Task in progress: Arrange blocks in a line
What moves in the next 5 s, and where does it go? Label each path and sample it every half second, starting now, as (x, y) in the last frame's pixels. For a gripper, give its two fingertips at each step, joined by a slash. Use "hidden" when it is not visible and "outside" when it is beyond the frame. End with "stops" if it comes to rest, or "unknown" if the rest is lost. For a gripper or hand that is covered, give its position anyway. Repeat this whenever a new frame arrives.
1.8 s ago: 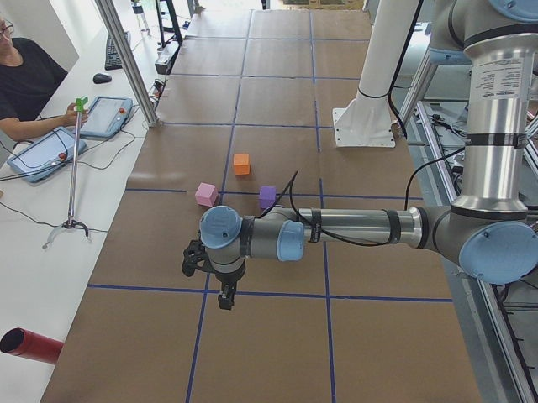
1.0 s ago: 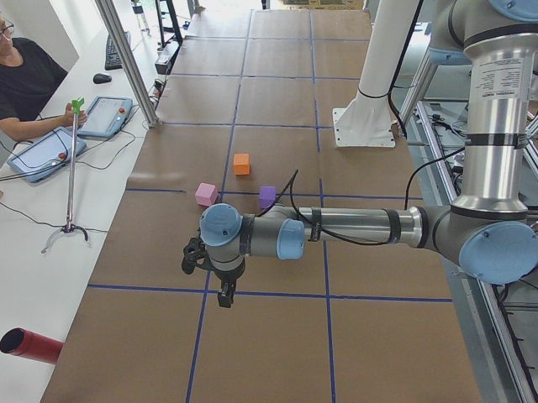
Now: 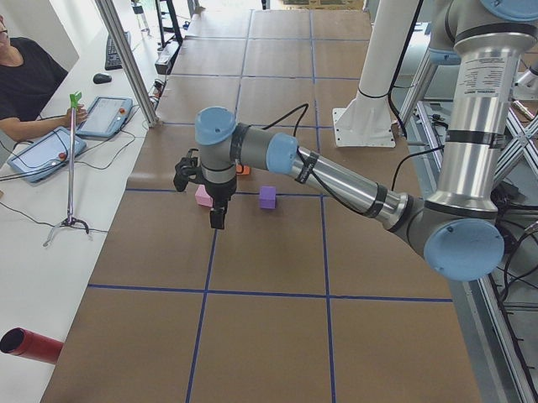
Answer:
robot's left gripper: (220, 225)/(227, 199) (223, 176)/(228, 156) (237, 154)/(239, 136) (241, 156)/(244, 140) (238, 161)/(241, 146) (234, 165)/(236, 150) (234, 167)/(237, 153) (237, 168)/(239, 153) (241, 169)/(244, 155) stops

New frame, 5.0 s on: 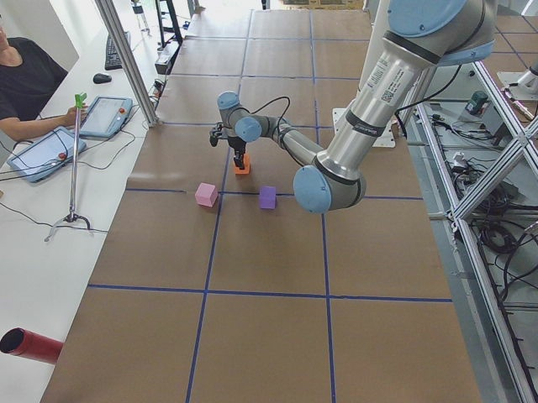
orange cube: (242, 164) (237, 157) (231, 149) (226, 148) (224, 161) (222, 173) (227, 183) (233, 189) (232, 193) stops
robot's left gripper: (242, 170)/(244, 159) (235, 165)/(237, 156) (234, 147)/(236, 138) (222, 161)/(226, 151) (221, 181)/(225, 170) (222, 186)/(225, 175) (228, 191)/(231, 181) (234, 196)/(237, 185) (232, 201)/(235, 191) stops

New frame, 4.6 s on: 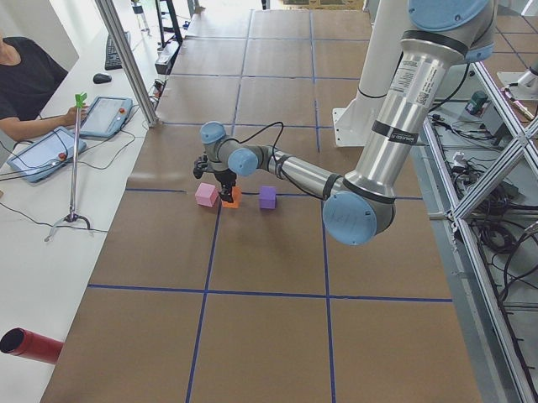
robot's left gripper: (231, 202)/(234, 192) (233, 202)/(236, 191) (234, 201)/(237, 191) (236, 201)/(238, 191) (235, 204)/(239, 187) (232, 203)/(237, 185) (217, 196)/(223, 178) (199, 204)/(210, 183) (214, 278)/(227, 250) (241, 320)/(249, 286) (238, 316)/(244, 283)

